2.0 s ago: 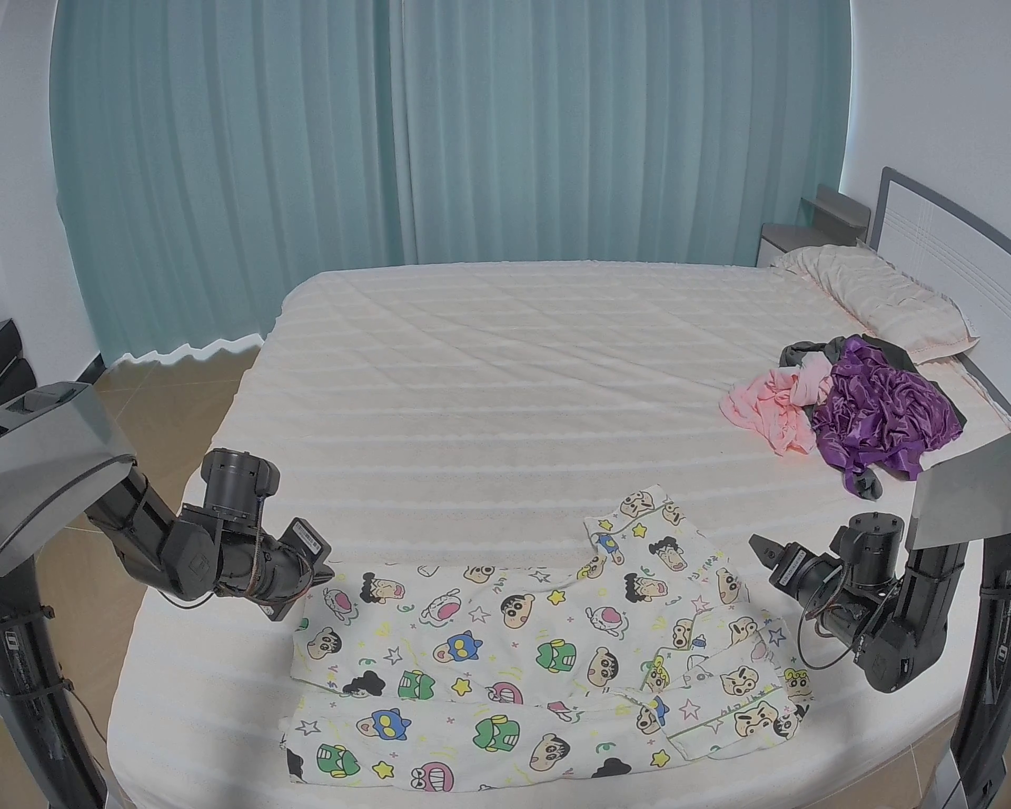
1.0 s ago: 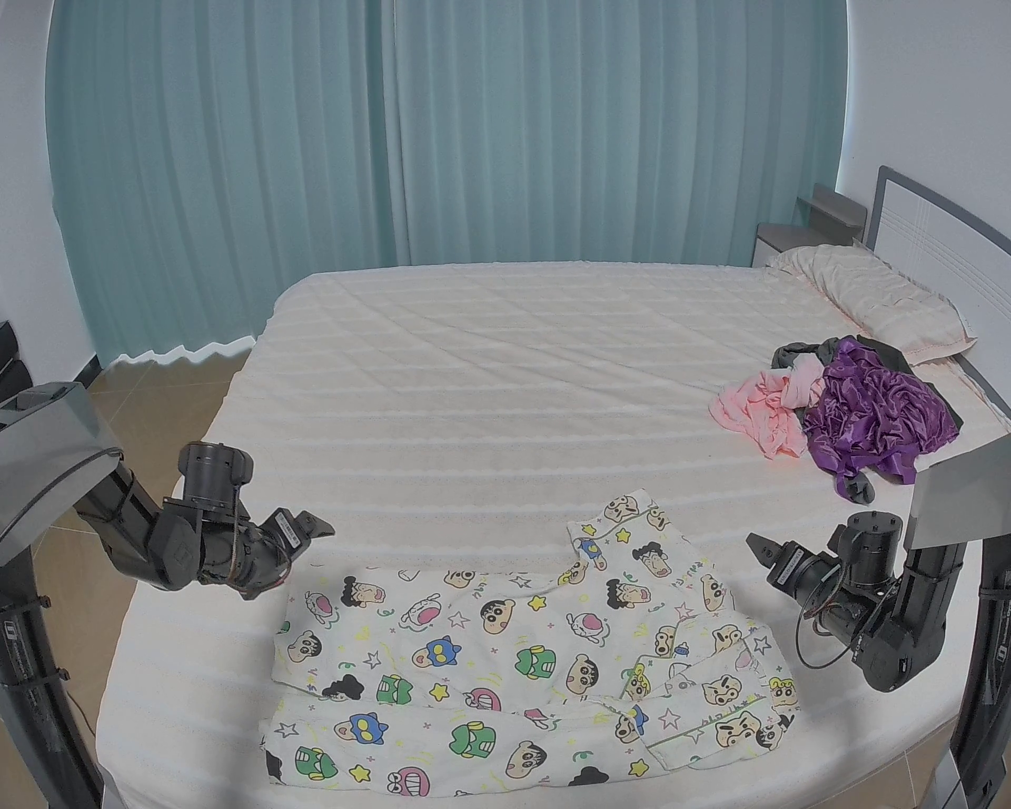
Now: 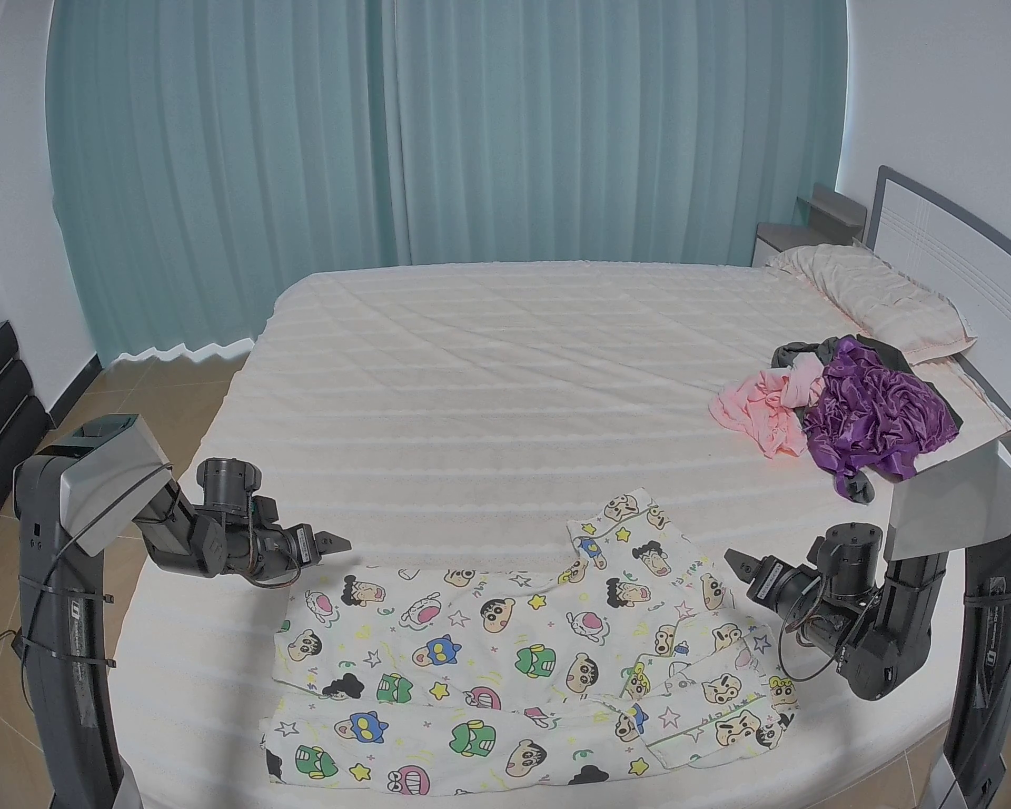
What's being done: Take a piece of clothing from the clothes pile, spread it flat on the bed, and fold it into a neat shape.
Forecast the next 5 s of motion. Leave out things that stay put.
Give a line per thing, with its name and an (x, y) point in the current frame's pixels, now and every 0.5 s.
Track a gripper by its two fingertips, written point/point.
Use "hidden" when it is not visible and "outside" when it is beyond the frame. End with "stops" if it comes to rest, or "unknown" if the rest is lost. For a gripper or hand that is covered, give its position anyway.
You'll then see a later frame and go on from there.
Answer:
robot's left gripper: (299, 563)/(348, 546) (298, 571)/(348, 557) (322, 572)/(325, 571) (318, 561)/(320, 560) (304, 549)/(306, 548) (292, 547)/(294, 546) (292, 549)/(294, 547) (292, 547)/(293, 546) (285, 519)/(286, 518) stops
robot's right gripper: (730, 553)/(779, 579) (727, 556)/(776, 582) (715, 553)/(765, 577) (692, 517)/(743, 540) (675, 510)/(724, 529) (646, 513)/(694, 528) (632, 519)/(676, 531) (657, 522)/(659, 523) (672, 506)/(674, 507) (672, 511)/(675, 512) (641, 489)/(687, 508)

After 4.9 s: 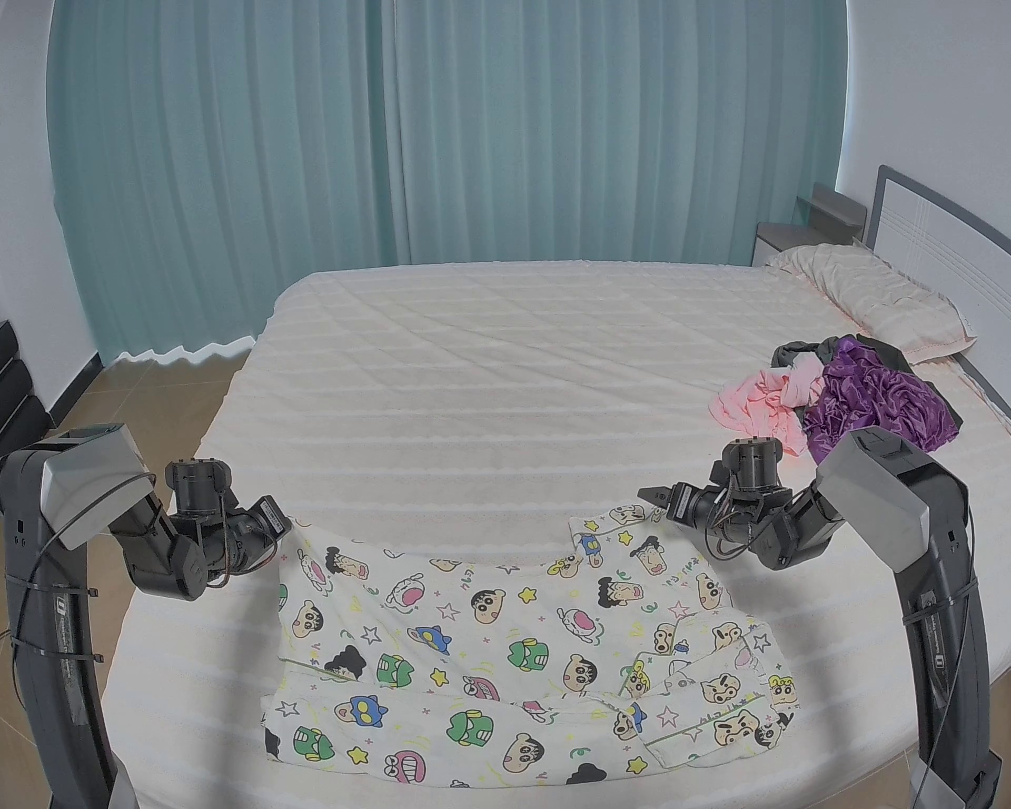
white cartoon-print pajama shirt: (531, 657) (530, 652) (530, 646) (529, 642) (529, 640) (529, 643) (529, 651) (529, 669) (529, 685) stops
robot's left gripper: (286, 523)/(288, 522) (286, 525)/(288, 524) (285, 521)/(286, 520) (284, 508)/(286, 506) (286, 506)/(287, 505) (279, 521)/(281, 519) (269, 549)/(271, 547) (269, 605)/(271, 604) (273, 659)/(276, 659) stops
robot's right gripper: (643, 493)/(688, 511) (635, 504)/(657, 512) (658, 492)/(661, 493) (668, 467)/(670, 468) (672, 467)/(674, 468) (688, 478)/(689, 479) (711, 504)/(713, 505) (723, 579)/(725, 579) (728, 624)/(730, 624) (739, 644)/(741, 644) (748, 647)/(750, 647)

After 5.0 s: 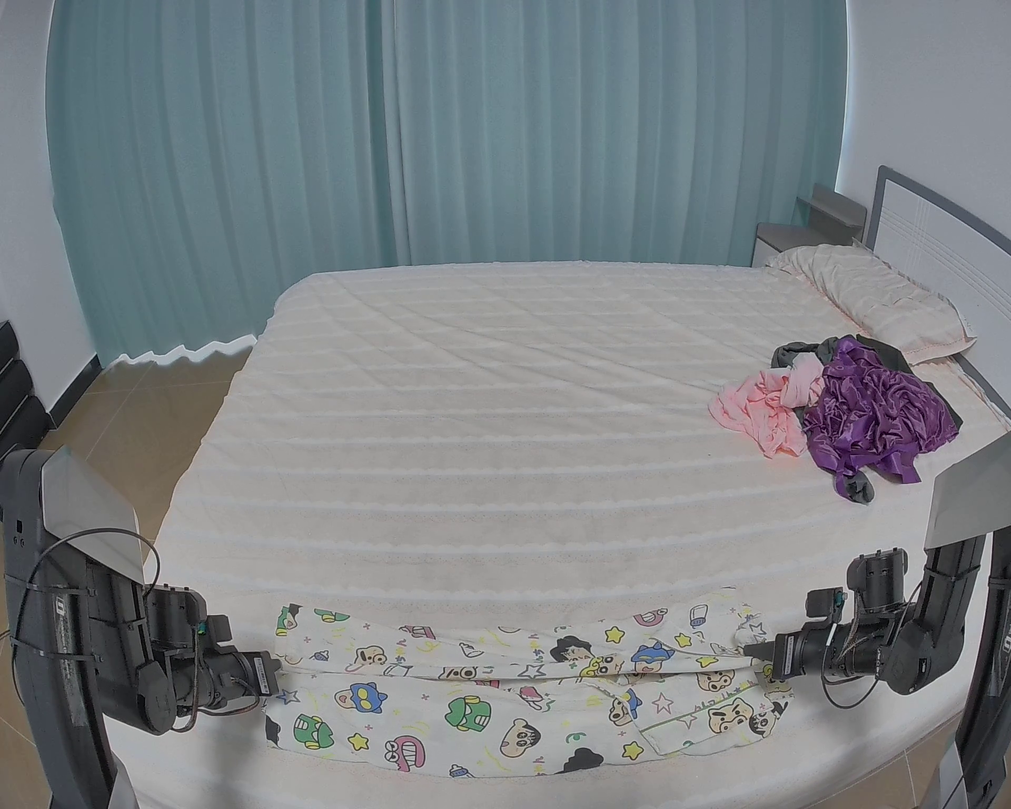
robot's left gripper: (274, 662)/(277, 662) (250, 676)/(305, 668) (260, 661)/(294, 618) (274, 649)/(307, 602) (273, 651)/(308, 606) stops
robot's right gripper: (748, 647)/(750, 647) (724, 646)/(771, 636) (717, 638)/(766, 650) (723, 656)/(754, 664) (742, 653)/(745, 653) (733, 624)/(735, 624) (715, 577)/(718, 577) (715, 581)/(718, 581) (701, 559)/(757, 561) (633, 570)/(696, 563) (598, 607)/(661, 594)

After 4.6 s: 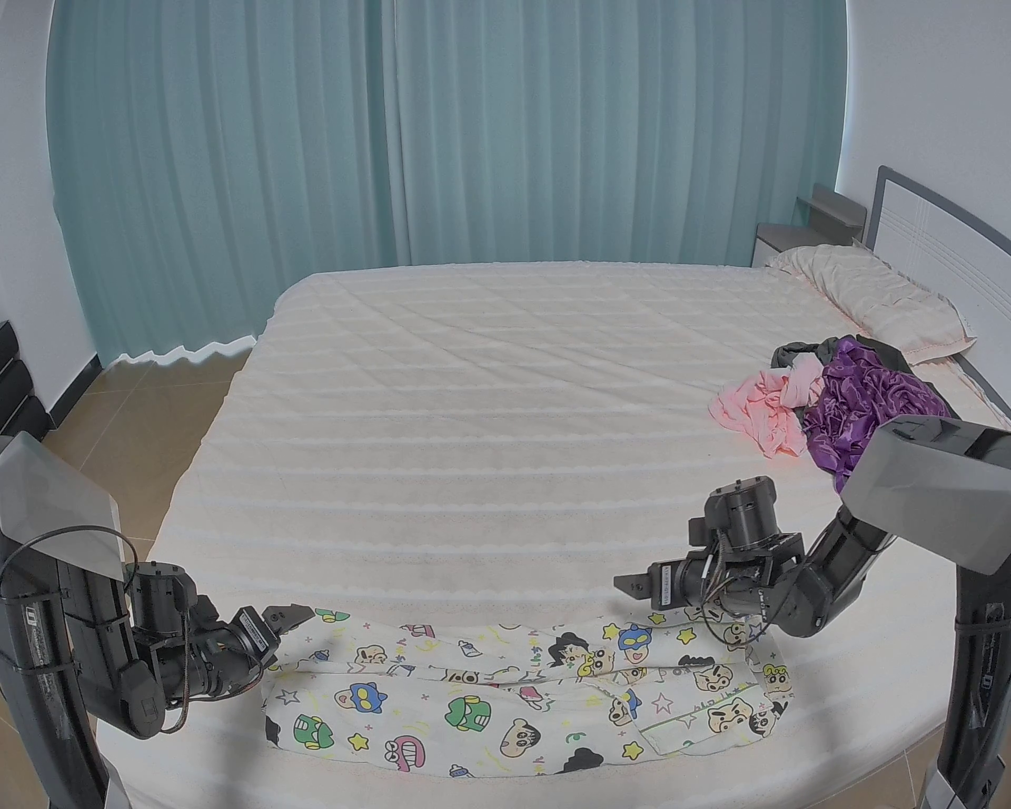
robot's right gripper: (620, 578)/(683, 570) (598, 612)/(660, 598) (627, 610)/(631, 609) (615, 595)/(618, 594) (582, 602)/(639, 589) (617, 610)/(683, 611) (656, 627)/(720, 639) (691, 623)/(751, 641) (690, 623)/(745, 639) (691, 627)/(736, 640) (718, 642)/(721, 643)

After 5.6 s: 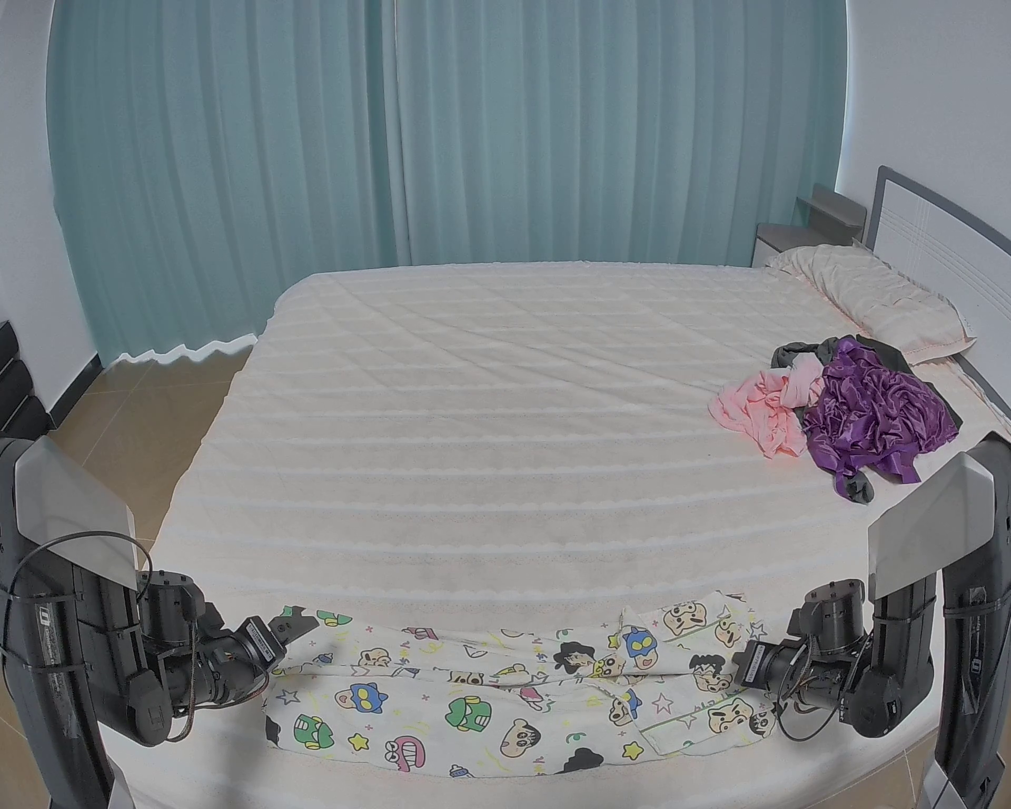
robot's left gripper: (275, 661)/(314, 622) (275, 659)/(314, 619) (272, 627)/(312, 584) (272, 600)/(319, 568) (275, 614)/(325, 588) (280, 623)/(332, 603) (301, 615)/(304, 614) (293, 586)/(295, 584) (292, 601)/(294, 600) (269, 623)/(315, 589) (268, 613)/(312, 578)
robot's right gripper: (738, 655)/(740, 656) (721, 641)/(775, 656) (750, 615)/(797, 646) (752, 615)/(799, 647) (749, 620)/(796, 652) (747, 622)/(795, 653) (747, 622)/(795, 653) (749, 622)/(797, 653) (749, 621)/(797, 653) (737, 623)/(786, 653) (693, 635)/(748, 651)

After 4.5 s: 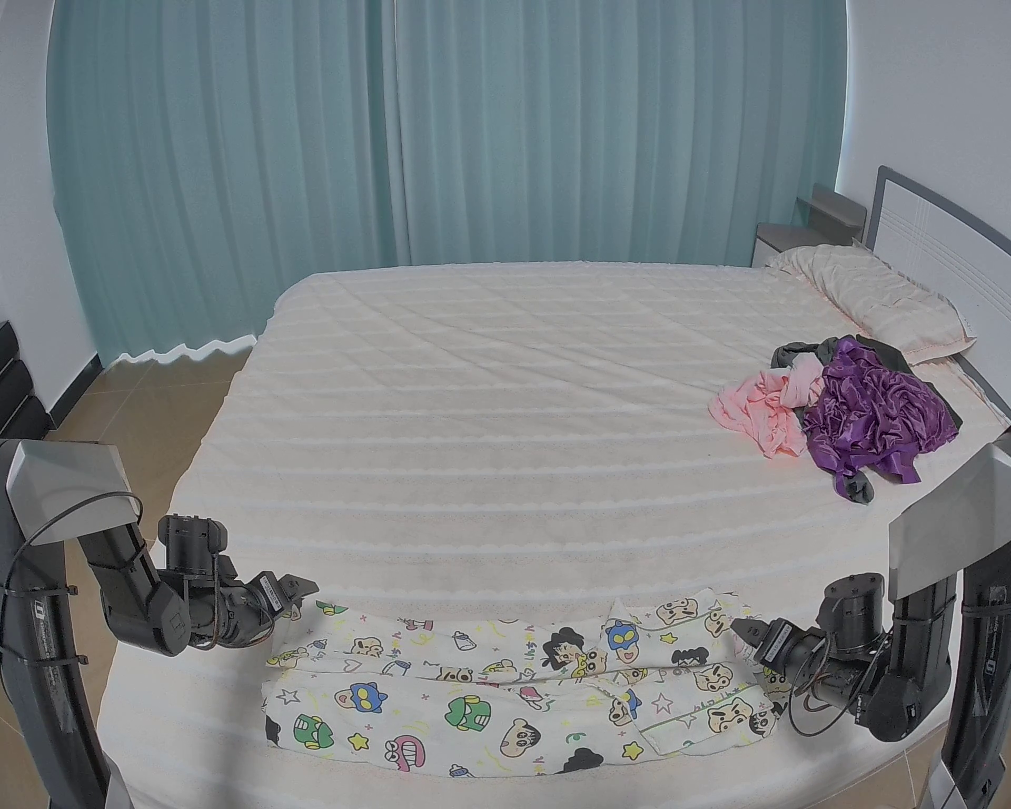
white cartoon-print pajama shirt: (526, 687) (528, 688) (530, 688) (532, 689) (532, 689) (531, 689) (531, 689) (531, 689) (531, 687) (520, 686) (458, 682)
robot's left gripper: (269, 623)/(315, 589) (268, 613)/(312, 578) (268, 614)/(312, 579) (268, 615)/(312, 579) (255, 626)/(302, 598) (260, 659)/(319, 652) (271, 672)/(335, 672) (302, 680)/(319, 680) (308, 667)/(312, 667) (280, 654)/(283, 653) (251, 640)/(254, 639)
robot's right gripper: (737, 623)/(786, 653) (693, 635)/(748, 651) (722, 636)/(724, 637) (738, 634)/(740, 634) (731, 618)/(779, 645) (745, 601)/(793, 631) (746, 599)/(794, 629) (745, 599)/(793, 629) (749, 596)/(796, 627) (772, 566)/(814, 604) (774, 563)/(816, 601)

